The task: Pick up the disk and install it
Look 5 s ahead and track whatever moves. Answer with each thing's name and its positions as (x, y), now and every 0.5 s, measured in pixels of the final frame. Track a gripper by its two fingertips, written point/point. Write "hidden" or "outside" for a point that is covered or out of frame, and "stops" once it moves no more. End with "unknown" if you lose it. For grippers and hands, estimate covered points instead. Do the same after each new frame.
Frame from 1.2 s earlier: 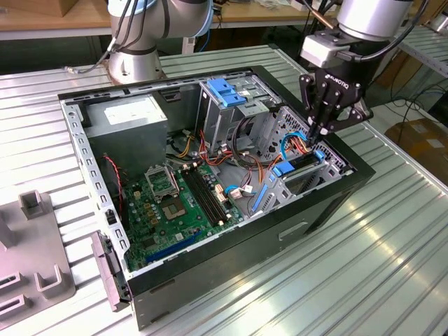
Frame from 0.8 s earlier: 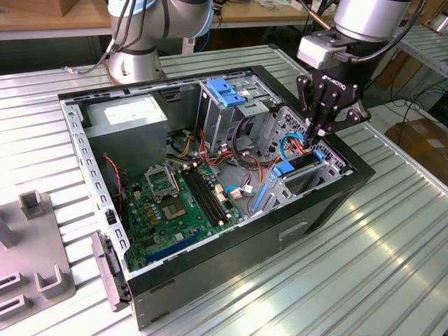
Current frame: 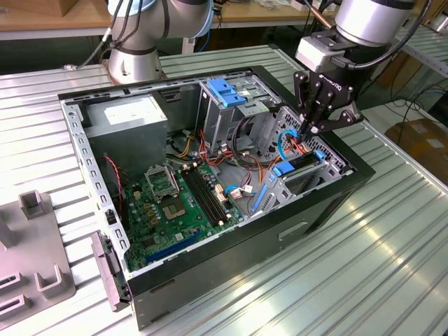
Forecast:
black robot gripper: (297, 141)/(300, 143) (299, 145)/(302, 146) (302, 148)/(305, 150) (301, 151)/(303, 153) (301, 153)/(304, 155) (302, 155)/(304, 156) (301, 155)/(304, 157) stops

